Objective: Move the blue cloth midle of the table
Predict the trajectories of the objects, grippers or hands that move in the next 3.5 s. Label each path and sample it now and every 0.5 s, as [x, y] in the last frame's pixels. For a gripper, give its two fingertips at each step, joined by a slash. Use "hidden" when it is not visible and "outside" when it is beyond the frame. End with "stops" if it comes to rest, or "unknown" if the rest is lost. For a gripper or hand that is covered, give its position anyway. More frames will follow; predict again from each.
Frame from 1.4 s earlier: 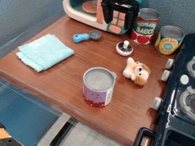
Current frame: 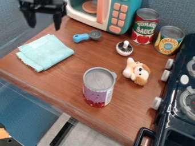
light blue cloth: [44, 52] [44, 52] [44, 52] [57, 53] [85, 58] [99, 59] [113, 60] [124, 61]
blue-handled gray scoop: [87, 37] [87, 37] [87, 37] [90, 36] [100, 37] [104, 38] [108, 39] [112, 39]
toy mushroom: [125, 48] [125, 48] [125, 48] [125, 48] [128, 48] [135, 48] [142, 48] [148, 48]
plush dog: [136, 72] [136, 72] [136, 72] [136, 72] [138, 72] [141, 74] [144, 75] [147, 76]
black robot gripper: [33, 27]/[58, 30] [30, 45]/[54, 47] [34, 54]/[55, 54] [47, 53]/[67, 55] [74, 57]/[94, 61] [89, 58]/[108, 62] [103, 58]/[122, 63] [115, 59]/[134, 65]

